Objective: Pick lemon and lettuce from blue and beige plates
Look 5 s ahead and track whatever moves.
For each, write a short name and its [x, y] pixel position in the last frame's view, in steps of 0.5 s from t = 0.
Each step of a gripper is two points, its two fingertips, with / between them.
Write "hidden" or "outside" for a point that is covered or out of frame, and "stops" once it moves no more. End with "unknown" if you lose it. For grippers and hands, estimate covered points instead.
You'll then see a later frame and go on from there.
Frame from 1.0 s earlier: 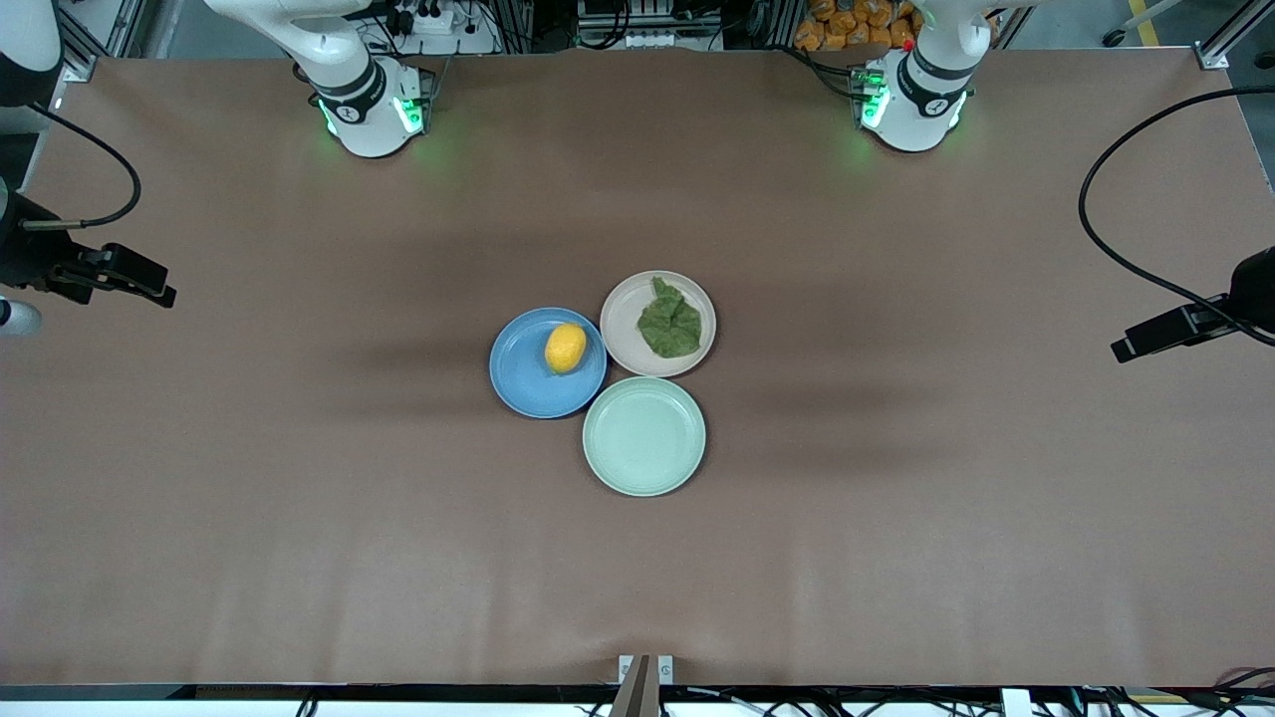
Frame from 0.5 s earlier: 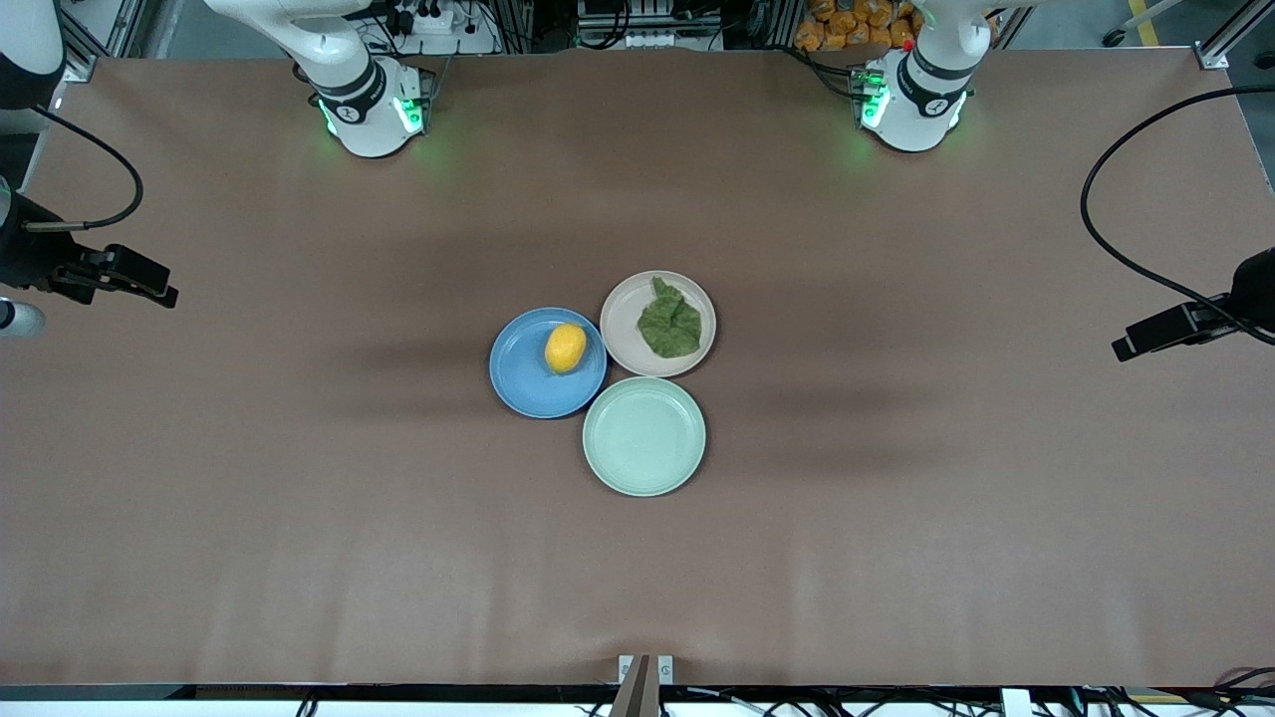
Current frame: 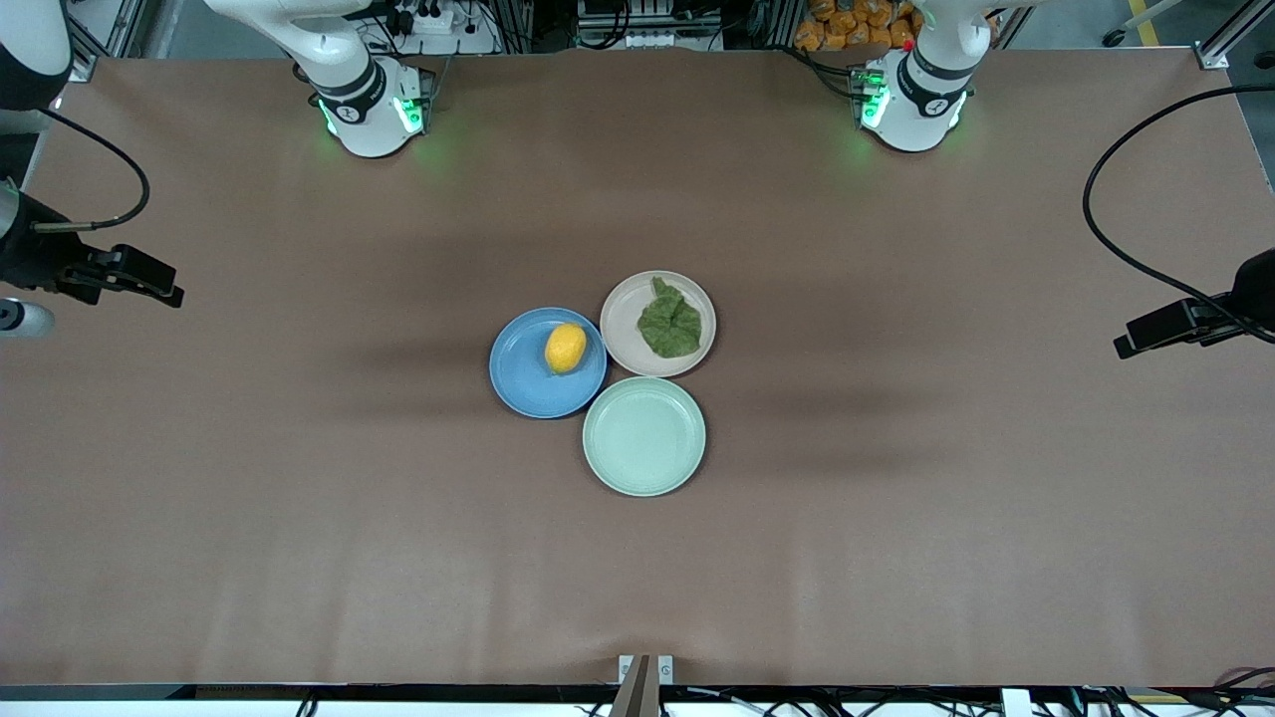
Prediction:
robot's left gripper: [1121, 351]/[1196, 338] [1071, 348]/[1146, 342] [881, 321]/[954, 330] [737, 316]/[801, 331] [676, 338]/[731, 349] [651, 343]/[702, 350] [643, 339]/[692, 342] [638, 338]/[686, 338] [644, 339]/[675, 337] [661, 341]/[664, 340] [676, 343]/[677, 342]
robot's right gripper: [102, 297]/[178, 299] [116, 299]/[191, 300] [172, 306]/[246, 310] [255, 316]/[326, 319] [380, 337]/[445, 345] [484, 364]/[538, 377] [528, 341]/[576, 357] [536, 334]/[582, 350] [541, 337]/[583, 353] [551, 342]/[581, 353] [548, 347]/[578, 358]

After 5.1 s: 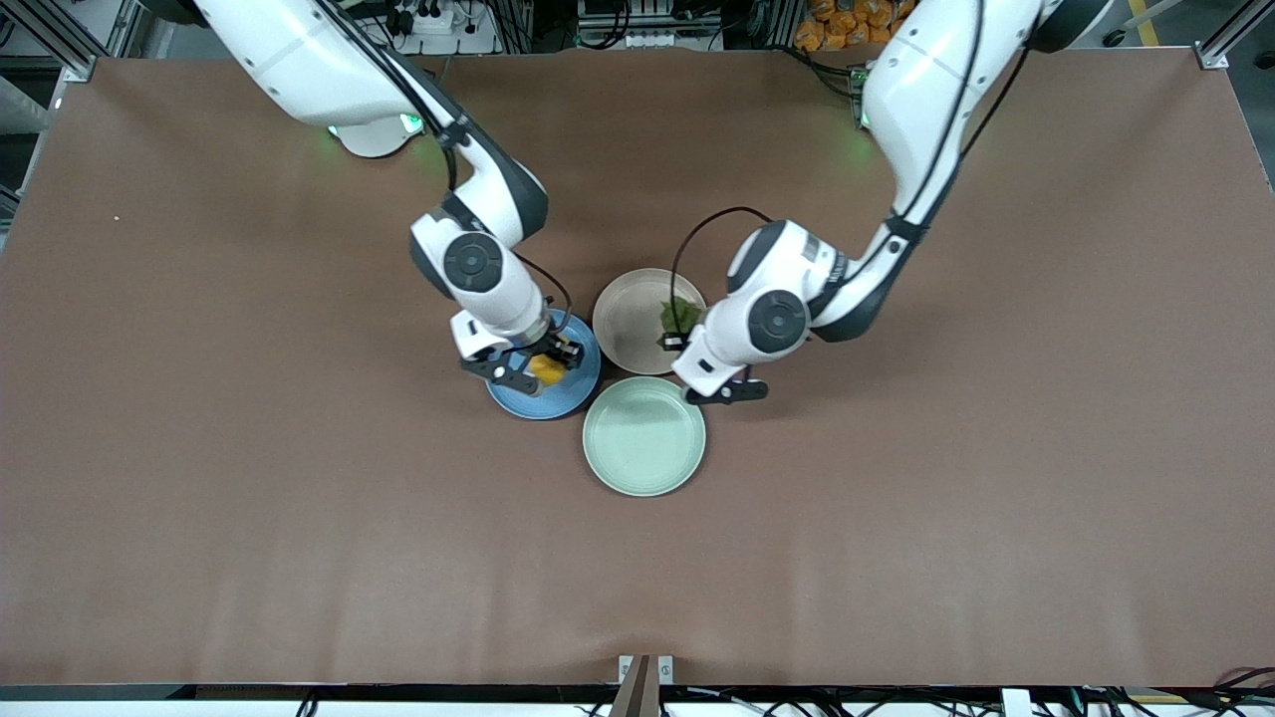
yellow lemon: [548, 363] [443, 378] [299, 393] [282, 406] [313, 418] stops
green lettuce leaf: [685, 325] [792, 352] [920, 380] [942, 395] [932, 425] [938, 444] stops
robot's left gripper: [686, 344]/[687, 344] [787, 362]/[788, 362] [936, 395]/[937, 395] [955, 403]/[956, 402] [939, 409]/[954, 405] [953, 426]/[1006, 413] [1025, 408]/[1090, 395] [1074, 351]/[1150, 338] [1132, 309]/[1211, 290] [1137, 311]/[1217, 291] [1125, 310]/[1206, 292]
robot's right gripper: [536, 353]/[567, 364] [435, 366]/[472, 372] [283, 381]/[322, 379] [271, 400]/[306, 399] [299, 412]/[331, 411] [268, 414]/[320, 413] [149, 408]/[219, 405] [39, 340]/[127, 339] [37, 318]/[122, 316] [40, 292]/[122, 290] [92, 288]/[168, 283]

